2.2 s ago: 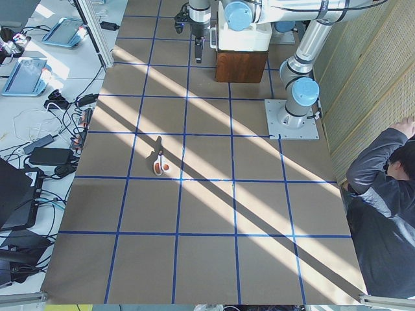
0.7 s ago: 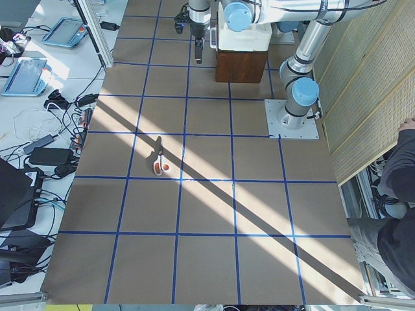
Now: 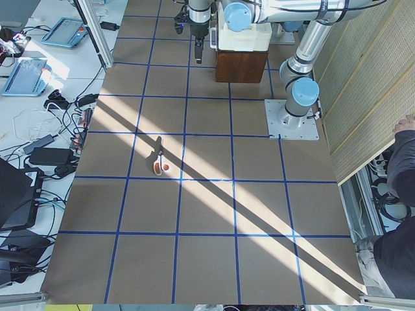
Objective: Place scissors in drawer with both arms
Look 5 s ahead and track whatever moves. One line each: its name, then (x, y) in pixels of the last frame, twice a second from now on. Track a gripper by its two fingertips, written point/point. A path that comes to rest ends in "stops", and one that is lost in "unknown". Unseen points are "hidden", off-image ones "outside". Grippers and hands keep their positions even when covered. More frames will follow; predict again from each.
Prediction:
wooden drawer with white handle: (231, 42) (231, 42) (231, 42) (231, 42) (231, 42) (231, 42) (228, 42) (222, 42) (215, 42) (208, 42) (203, 42)
robot's right gripper: (212, 20)/(199, 18) (211, 28)/(197, 29) (212, 34)/(197, 38) (212, 36)/(198, 41) (214, 38)/(200, 43) (214, 40)/(201, 45) (210, 42)/(201, 46) (204, 43)/(196, 46) (196, 42)/(187, 44) (189, 42)/(181, 44) (184, 42)/(175, 44)

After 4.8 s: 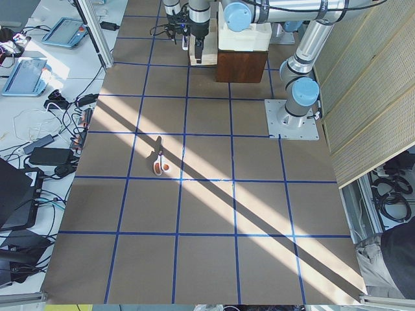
robot's left gripper: (199, 63)/(201, 49) (199, 64)/(201, 50) (199, 64)/(201, 50) (199, 64)/(201, 50) (199, 64)/(201, 51) (198, 65)/(200, 52) (191, 71)/(199, 57) (182, 88)/(193, 75) (177, 103)/(191, 92) (173, 116)/(188, 105) (169, 121)/(185, 111)
robot's right gripper: (186, 43)/(178, 45) (184, 42)/(173, 44) (183, 43)/(172, 45) (183, 44)/(172, 46) (185, 45)/(172, 47) (185, 39)/(170, 41) (187, 20)/(171, 18) (202, 1)/outside outside outside outside

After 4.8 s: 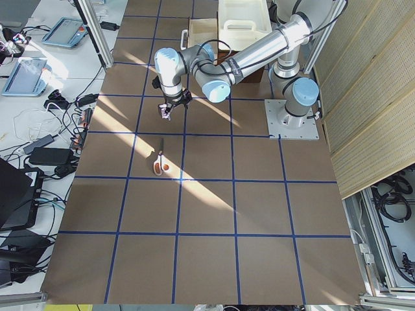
orange-handled scissors: (161, 160) (161, 160) (161, 160) (161, 160) (161, 160) (161, 160) (161, 160) (161, 160) (161, 160) (161, 160) (159, 150)
robot's left gripper: (170, 118)/(186, 108) (167, 123)/(184, 115) (164, 131)/(182, 123) (158, 138)/(177, 135) (157, 146)/(176, 144) (157, 153)/(175, 151) (155, 156)/(173, 155) (153, 157)/(171, 156) (153, 157)/(171, 155) (155, 157)/(170, 156) (159, 157)/(166, 156)

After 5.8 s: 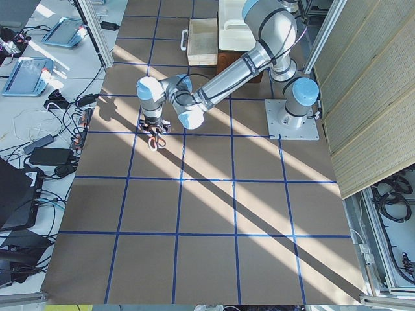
orange-handled scissors: (156, 136) (161, 99) (169, 69) (183, 55) (196, 41) (200, 42) (202, 46) stops
robot's left gripper: (155, 134)/(162, 134) (156, 99)/(164, 100) (166, 66)/(173, 67) (182, 43)/(189, 44) (194, 39)/(201, 39) (200, 43)/(206, 43) (201, 44)/(207, 44) (196, 40)/(210, 39) (191, 30)/(204, 27) (185, 37)/(194, 26) (191, 45)/(195, 31)

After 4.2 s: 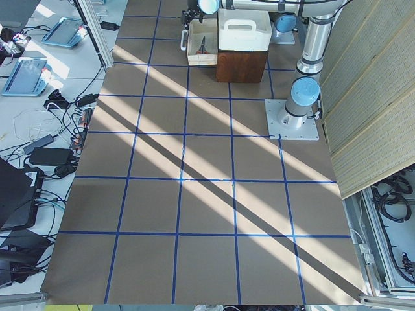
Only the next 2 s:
robot's left gripper: (188, 30)/(200, 24) (188, 41)/(194, 29) (191, 50)/(193, 36) (193, 59)/(193, 46) (194, 60)/(193, 47)

